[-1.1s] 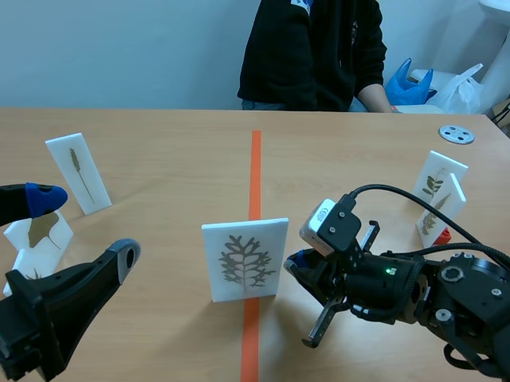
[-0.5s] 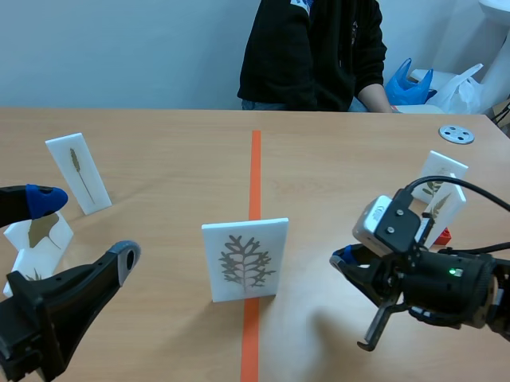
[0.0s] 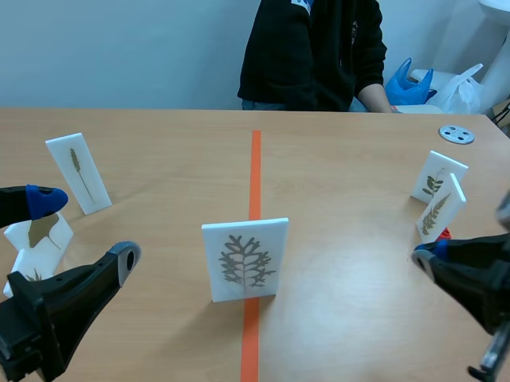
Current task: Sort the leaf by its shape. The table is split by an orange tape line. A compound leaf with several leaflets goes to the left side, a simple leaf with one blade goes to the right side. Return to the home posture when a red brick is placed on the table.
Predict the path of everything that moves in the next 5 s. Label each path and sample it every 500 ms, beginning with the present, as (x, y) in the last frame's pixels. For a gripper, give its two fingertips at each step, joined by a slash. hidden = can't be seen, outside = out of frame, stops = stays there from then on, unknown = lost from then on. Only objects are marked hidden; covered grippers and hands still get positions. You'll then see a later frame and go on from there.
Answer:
white card with branched leaf print: (245, 260) (245, 260) (245, 260) (245, 260) (245, 260) (242, 263) (245, 246) (269, 209) (337, 210) (405, 211) (433, 214)
robot's right gripper: (414, 255)/(414, 254) (501, 245)/outside (414, 255)/(466, 202) (316, 273)/(356, 217) (242, 296)/(280, 242) (225, 296)/(248, 260) (241, 274)/(243, 270) (272, 199)/(275, 196) (394, 177)/(397, 175) (426, 210)/(429, 209) (435, 228)/(440, 228)

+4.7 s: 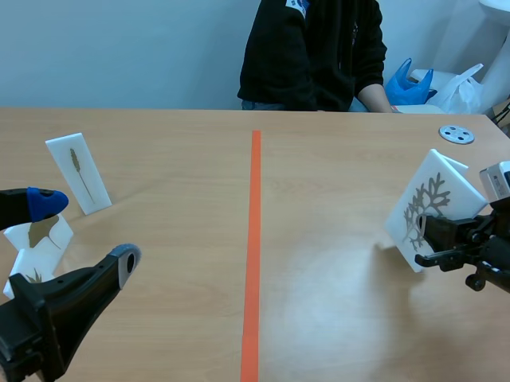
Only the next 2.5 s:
white card with branched leaf print: (432, 212) (434, 216) (435, 221) stops
robot's right gripper: (424, 218)/(427, 218) (426, 228)/(449, 227) (404, 203)/(466, 198) (433, 159)/outside (400, 246)/(472, 206) (391, 240)/(462, 201)

